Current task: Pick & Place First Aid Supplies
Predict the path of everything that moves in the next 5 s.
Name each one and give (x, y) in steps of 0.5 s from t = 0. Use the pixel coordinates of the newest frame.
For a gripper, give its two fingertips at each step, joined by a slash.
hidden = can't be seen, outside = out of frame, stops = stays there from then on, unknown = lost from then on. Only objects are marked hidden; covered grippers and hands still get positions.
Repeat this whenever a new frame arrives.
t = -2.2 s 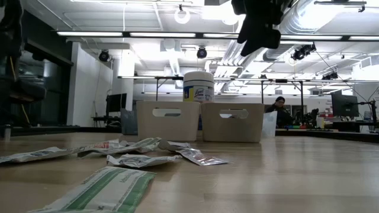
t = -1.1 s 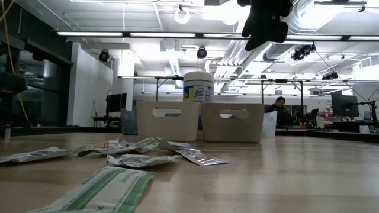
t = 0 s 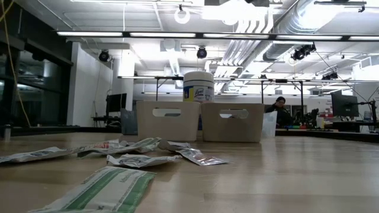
small cream packet: hidden hidden hidden hidden (212, 21) (237, 60) (248, 72) hidden hidden hidden hidden
robot's left gripper: outside outside outside outside outside outside (112, 30)/(112, 27) (104, 16)/(97, 4) (102, 17)/(94, 6) (98, 19)/(88, 7) (88, 43)/(74, 32)
robot's right gripper: outside outside outside outside (203, 15)/(203, 15) (250, 66)/(250, 66) (253, 80)/(253, 80) (245, 103)/(245, 103) (248, 115)/(248, 115) (247, 110)/(252, 112) (251, 86)/(257, 89)

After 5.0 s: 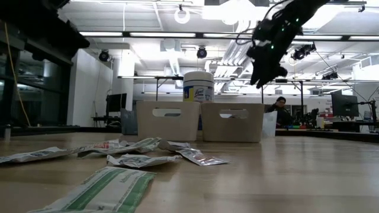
robot's left gripper: (88, 43)/(74, 32) outside outside outside outside outside outside outside outside outside outside
robot's right gripper: (251, 86)/(257, 89) (256, 68)/(260, 72) (256, 42)/(259, 48) (260, 21)/(260, 30) (264, 15)/(263, 26) (271, 5)/(268, 18) outside/(273, 11) outside/(278, 6) outside outside outside

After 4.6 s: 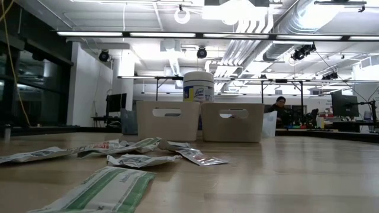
small cream packet: hidden hidden hidden hidden (208, 1) (235, 31) (248, 60) (246, 89) hidden hidden hidden
robot's left gripper: outside outside outside outside outside outside (113, 2)/(114, 3) (106, 9)/(104, 4) (101, 28)/(97, 22) (99, 29)/(95, 23) (99, 28)/(93, 22)
robot's right gripper: outside outside outside outside outside (240, 33)/(240, 33) (252, 61)/(252, 61) (248, 95)/(248, 95) (247, 116)/(247, 116) (247, 116)/(249, 116) (251, 99)/(256, 99)

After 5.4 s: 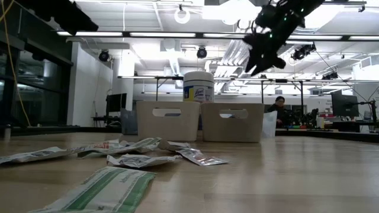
robot's left gripper: (97, 27)/(89, 20) (83, 52)/(68, 44) (20, 74)/outside outside outside outside outside outside outside outside outside
robot's right gripper: (246, 74)/(251, 77) (236, 44)/(239, 50) (233, 28)/(234, 36) (235, 20)/(234, 29) (235, 21)/(234, 30) (235, 20)/(234, 29) (235, 20)/(235, 29) (238, 16)/(237, 26) (242, 19)/(240, 29) (244, 21)/(242, 30) (244, 22)/(242, 31)

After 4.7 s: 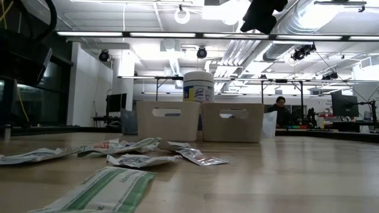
small white packet: (0, 156) (0, 156) (0, 155) (0, 143) (0, 122) (55, 67) (101, 37) (153, 4) (159, 5) (163, 14) (221, 80)
robot's left gripper: outside outside outside outside outside outside (118, 17)/(118, 17) (149, 2)/(149, 2) outside (154, 0)/(155, 0) (130, 11)/(131, 12)
robot's right gripper: (244, 21)/(242, 30) (244, 22)/(242, 31) (245, 24)/(243, 32) (246, 24)/(244, 33) (246, 24)/(244, 33) (241, 22)/(240, 31) outside/(202, 7) outside outside/(160, 2) (162, 9)/(162, 9) (218, 76)/(218, 76)

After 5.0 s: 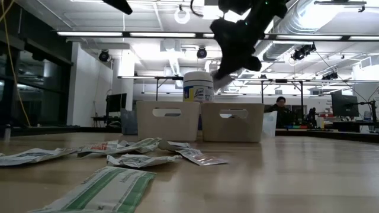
small white packet: (221, 80) (229, 93) hidden hidden hidden hidden hidden hidden hidden hidden hidden
pale green bandage packet: (0, 156) (0, 156) (0, 156) (0, 156) (0, 156) (0, 156) (0, 156) (2, 153) (6, 144) (90, 64) hidden
robot's left gripper: (130, 11)/(131, 12) (128, 15)/(129, 14) (126, 24)/(123, 22) (115, 64)/(99, 60) (37, 87)/outside (9, 110)/outside outside outside outside (75, 50)/(75, 50) outside
robot's right gripper: (218, 76)/(218, 76) (227, 97)/(227, 97) (223, 95)/(229, 99) (235, 77)/(239, 81) (251, 48)/(253, 55) (254, 40)/(255, 47) (256, 39)/(257, 46) (257, 40)/(258, 47) (263, 37)/(262, 45) (247, 11)/(246, 22) outside

